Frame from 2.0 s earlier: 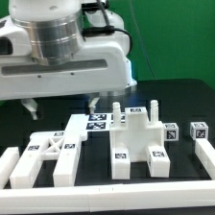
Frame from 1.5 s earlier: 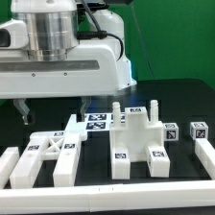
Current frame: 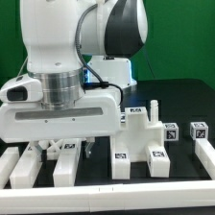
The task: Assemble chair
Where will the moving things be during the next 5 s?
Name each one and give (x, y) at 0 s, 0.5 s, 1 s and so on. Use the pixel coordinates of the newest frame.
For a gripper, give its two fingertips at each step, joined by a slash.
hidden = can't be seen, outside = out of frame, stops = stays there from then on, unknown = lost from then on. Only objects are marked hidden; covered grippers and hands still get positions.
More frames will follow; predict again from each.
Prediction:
white chair back: (50, 156) (48, 156) (47, 149) (52, 108) (68, 81) (101, 77) (133, 81) (138, 85) (138, 90) (137, 93) (136, 95)
gripper: (44, 161)/(81, 158) (55, 160)/(71, 159) (55, 160)/(71, 159) (51, 115)/(68, 113) (94, 70)/(111, 68) (106, 71)/(123, 69) (147, 77)/(163, 76) (148, 80)/(164, 79) (150, 88)/(166, 87) (147, 90)/(164, 89) (149, 90)/(165, 89)

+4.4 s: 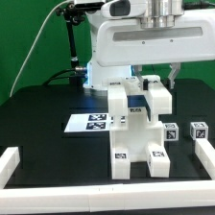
white chair back: (137, 93) (136, 94) (136, 96) (135, 104) (131, 111) (130, 115) stops
white chair seat: (138, 142) (137, 142) (136, 142) (135, 142) (133, 143) stops
gripper: (148, 90)/(165, 89) (148, 90)/(164, 89) (148, 89)/(165, 88) (145, 100)/(161, 99) (142, 111)/(158, 111) (136, 112)/(162, 111) (130, 112)/(167, 110) (131, 110)/(168, 109) (173, 69)/(210, 66) (183, 69)/outside (185, 91)/outside

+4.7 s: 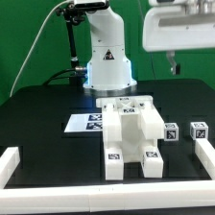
white cube nut with tags: (199, 131) (199, 131) (199, 131) (199, 131) (199, 131) (203, 131) (202, 122) (194, 100) (186, 77) (168, 56) (156, 61)
gripper: (181, 74)/outside (188, 102)/outside (193, 108)/outside (193, 122)/outside (191, 127)/outside (199, 127)/(213, 127) (199, 126)/(212, 126) (185, 71)/(200, 71) (181, 67)/(196, 66) (156, 47)/(171, 45) (149, 55)/(164, 53)

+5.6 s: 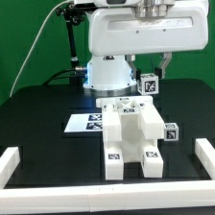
white cube nut with tags: (148, 84) (148, 92) (147, 98) (146, 98) (146, 98) (146, 98) (148, 98) stops
gripper: (140, 78)/(156, 77) (139, 87)/(155, 86) (138, 93)/(154, 92) (136, 94)/(155, 93) (128, 95)/(163, 93) (129, 99)/(165, 97) (137, 100)/(159, 98) (140, 99)/(156, 98) (140, 98)/(156, 99) (142, 98)/(156, 100) (139, 97)/(162, 101)

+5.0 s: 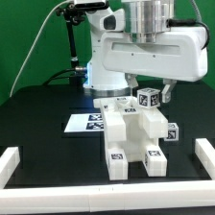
white chair back: (131, 115) (131, 115) (131, 115) (130, 115) (128, 116) (126, 116) (124, 116) stops
white chair seat: (133, 142) (133, 142) (133, 142) (131, 143) (129, 143) (128, 143) (125, 143) stops
white cube nut with tags: (148, 98) (148, 99) (148, 99) (147, 99) (146, 100) (143, 100) stops
gripper: (139, 97)/(162, 101) (134, 97)/(170, 95) (132, 101)/(163, 95) (135, 101)/(154, 99) (138, 101)/(153, 100) (139, 100)/(153, 101) (135, 100)/(156, 102) (128, 98)/(164, 95) (127, 101)/(159, 95) (133, 101)/(152, 96) (135, 99)/(150, 98)

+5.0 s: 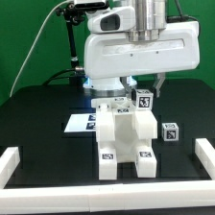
gripper: (135, 99)/(150, 98) (135, 99)/(151, 99) (130, 99)/(156, 99) (126, 100)/(161, 97) (127, 102)/(155, 96) (130, 102)/(149, 96) (133, 100)/(147, 98) (132, 99)/(148, 98) (134, 98)/(149, 99) (135, 98)/(149, 99) (129, 98)/(157, 100)

